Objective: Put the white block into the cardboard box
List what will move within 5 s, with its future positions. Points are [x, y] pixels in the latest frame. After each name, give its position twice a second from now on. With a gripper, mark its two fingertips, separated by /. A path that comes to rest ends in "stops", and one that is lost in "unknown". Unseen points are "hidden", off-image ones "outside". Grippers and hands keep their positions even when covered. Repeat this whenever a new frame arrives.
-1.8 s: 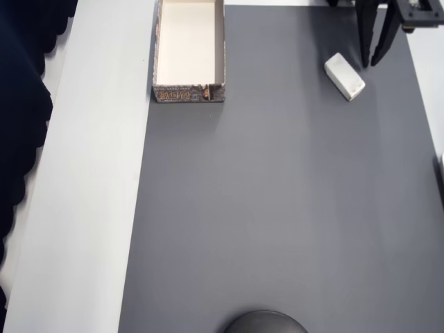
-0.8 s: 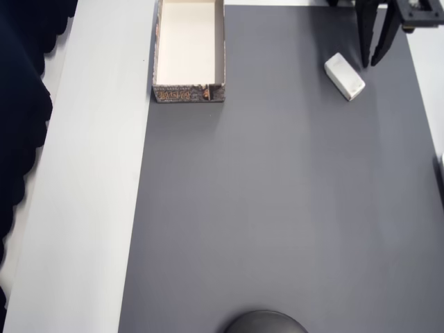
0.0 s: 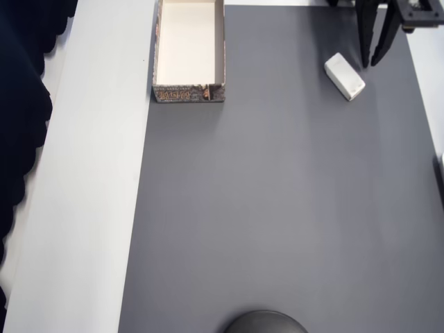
black robot gripper: [366, 67]/[373, 65] [366, 67]/[373, 65] [358, 57]/[364, 55] [349, 47]/[356, 46] [344, 53]/[350, 52] [343, 61]/[348, 59] [342, 63]/[347, 60] [342, 66]/[347, 61] [340, 70]/[349, 60] [336, 77]/[354, 58] [332, 83]/[359, 56]

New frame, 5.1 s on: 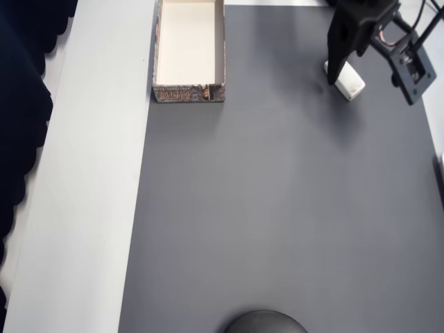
white block: [345, 76] [345, 76] [345, 76] [344, 77] [342, 80] [343, 69] [343, 55] [333, 40] [277, 22] [224, 13] [191, 24]
black robot gripper: [331, 84]/[360, 56] [331, 86]/[359, 59] [331, 88]/[359, 62] [331, 90]/[357, 66] [332, 88]/[352, 71] [331, 75]/[352, 61] [330, 59]/[353, 49] [318, 43]/[343, 36] [264, 23]/[289, 22] [211, 15]/[236, 17] [178, 27]/[202, 28]

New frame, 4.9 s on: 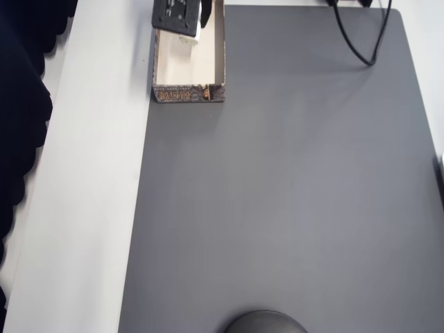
white block: [191, 22] [187, 30] [186, 46] [189, 49] stops
black robot gripper: [179, 26]/[203, 27] [175, 33]/[198, 33] [175, 47]/[198, 47] [176, 51]/[201, 49] [181, 32]/[206, 31] [186, 14]/[212, 14] outside [327, 22]/[335, 20] [356, 18]/[364, 16] [377, 24]/[384, 22] [375, 46]/[382, 44]

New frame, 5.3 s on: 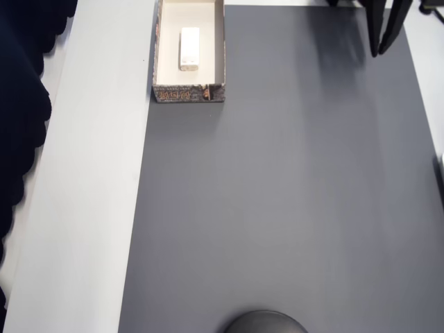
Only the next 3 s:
black robot gripper: [375, 56]/[381, 54] [365, 65]/[371, 62] [361, 67]/[368, 65] [360, 67]/[366, 65] stops

